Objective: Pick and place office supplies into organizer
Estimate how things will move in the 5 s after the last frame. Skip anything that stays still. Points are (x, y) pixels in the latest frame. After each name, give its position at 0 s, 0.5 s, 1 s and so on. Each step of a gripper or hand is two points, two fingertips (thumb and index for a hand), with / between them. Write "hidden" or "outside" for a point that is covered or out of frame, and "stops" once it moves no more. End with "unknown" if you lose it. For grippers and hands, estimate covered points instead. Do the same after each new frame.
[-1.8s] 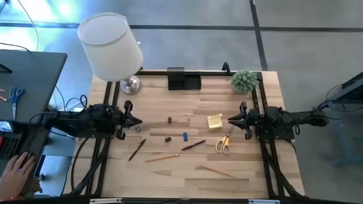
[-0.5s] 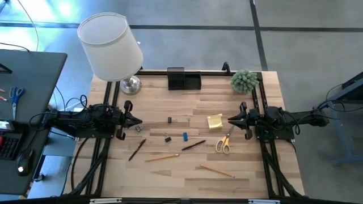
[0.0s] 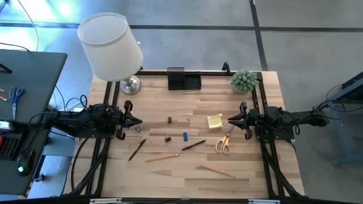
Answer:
robot's left gripper: (142, 122)/(142, 122) (142, 122)/(142, 122) (142, 122)/(142, 122) (142, 122)/(142, 122) (142, 118)/(142, 118) (142, 118)/(142, 118) (142, 118)/(142, 118) (142, 120)/(142, 120) (140, 115)/(140, 115) (146, 106)/(146, 111) (156, 112)/(156, 115)
robot's right gripper: (228, 122)/(228, 120) (228, 122)/(228, 120) (228, 122)/(228, 120) (228, 122)/(228, 120) (228, 122)/(228, 120) (228, 122)/(228, 120) (228, 122)/(228, 120) (228, 122)/(228, 120) (230, 119)/(229, 117) (229, 104)/(230, 102) (211, 106)/(213, 101)

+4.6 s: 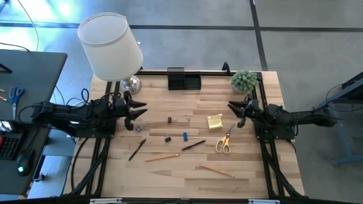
robot's left gripper: (147, 105)/(148, 110) (156, 110)/(156, 114) (152, 100)/(153, 105) (157, 106)/(158, 110) (157, 106)/(158, 110) (157, 106)/(158, 111) (157, 106)/(158, 111) (157, 106)/(158, 110) (158, 108)/(158, 112) stops
robot's right gripper: (227, 105)/(228, 102) (207, 107)/(209, 102) (192, 116)/(193, 111) (188, 120)/(190, 115) (189, 123)/(190, 118) (189, 122)/(190, 119) (189, 119)/(190, 117) (178, 93)/(178, 91) (176, 83)/(177, 82) (177, 82)/(178, 80) (178, 82)/(180, 77)

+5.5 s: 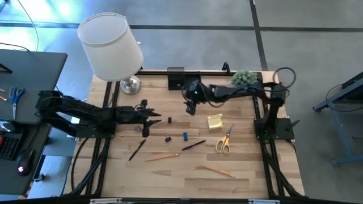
black binder clip: (171, 120) (171, 120) (171, 120) (171, 120) (171, 120) hidden hidden hidden (176, 87) stops
human hand on the left: outside outside outside outside outside outside (140, 196)/(143, 187) (143, 203)/(147, 195) outside outside outside
robot's left gripper: (162, 116)/(162, 121) (174, 109)/(176, 121) (172, 115)/(171, 124) (169, 116)/(169, 124) (170, 116)/(170, 123) (177, 103)/(177, 107) (176, 79)/(176, 83) (179, 87)/(179, 91) (183, 117)/(182, 122) (172, 150)/(171, 154) (171, 154)/(170, 159)
robot's right gripper: (184, 103)/(186, 98) (195, 101)/(198, 96) (202, 107)/(204, 102) (201, 107)/(203, 101) (201, 107)/(203, 101) (201, 107)/(203, 101) (203, 108)/(204, 103) (202, 110)/(204, 104) (205, 131)/(205, 125) (208, 146)/(208, 139) (209, 144)/(209, 137)

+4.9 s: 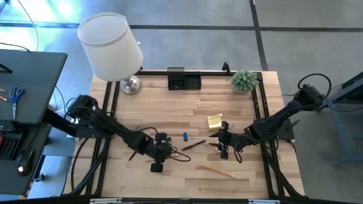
orange pencil: (162, 158) (162, 158) (162, 158) (163, 158) (163, 158) (162, 158) (162, 158) (163, 157) (165, 154) (167, 146) (174, 141)
robot's left gripper: (169, 153)/(168, 158) (174, 155)/(173, 159) (170, 160)/(170, 164) (169, 156)/(170, 161) (168, 155)/(169, 159) (168, 159)/(168, 159) (168, 157)/(168, 159) (169, 157)/(169, 157) (172, 152)/(172, 152) (173, 144)/(173, 144) (180, 140)/(180, 140)
robot's right gripper: (209, 144)/(209, 137) (209, 143)/(210, 137) (211, 149)/(212, 142) (212, 150)/(212, 144) (211, 148)/(210, 141) (210, 147)/(210, 140) (210, 147)/(210, 141) (209, 145)/(209, 138) (206, 145)/(206, 138) (201, 141)/(201, 134) (192, 142)/(191, 134)

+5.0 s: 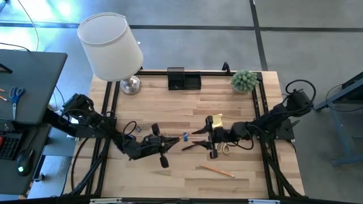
orange pencil: (174, 141) (176, 141) (179, 142) (180, 143) (180, 144) (182, 130) (184, 90) (184, 68) (183, 68) (184, 72) (184, 74)
robot's left gripper: (180, 140)/(180, 140) (180, 142)/(181, 142) (181, 143)/(181, 143) (181, 144)/(181, 144) (181, 144)/(181, 145) (178, 135)/(179, 139) (169, 119)/(173, 128) (168, 119)/(172, 126) (168, 120)/(171, 127) (169, 122)/(172, 129) (168, 124)/(172, 131)
robot's right gripper: (192, 142)/(191, 134) (192, 140)/(190, 133) (191, 143)/(189, 135) (185, 145)/(184, 137) (185, 143)/(185, 141) (182, 133)/(182, 133) (184, 84)/(184, 84) (186, 59)/(186, 59) (185, 65)/(185, 64) (184, 67)/(185, 64) (193, 87)/(193, 83)

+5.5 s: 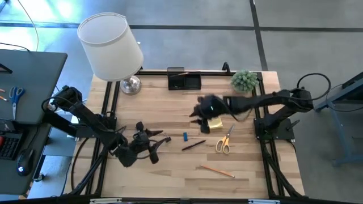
black pen: hidden hidden (137, 150) (138, 149) (138, 149) (138, 149) (149, 148) (160, 147) (171, 146) (178, 148) (178, 149)
robot's left gripper: (164, 132)/(167, 138) (148, 144)/(151, 149) (140, 139)/(144, 143) (138, 143)/(143, 146) (139, 142)/(142, 145) (142, 144)/(144, 145) (152, 141)/(152, 142) (167, 139)/(168, 140) (176, 141)/(177, 142) (183, 144)/(184, 145) (184, 145)/(185, 146)
robot's right gripper: (190, 123)/(190, 118) (195, 138)/(195, 133) (199, 138)/(199, 133) (199, 137)/(199, 132) (199, 136)/(199, 131) (199, 136)/(199, 131) (195, 137)/(195, 132) (191, 139)/(190, 133) (193, 140)/(190, 134) (188, 143)/(185, 137) (189, 147)/(186, 141)

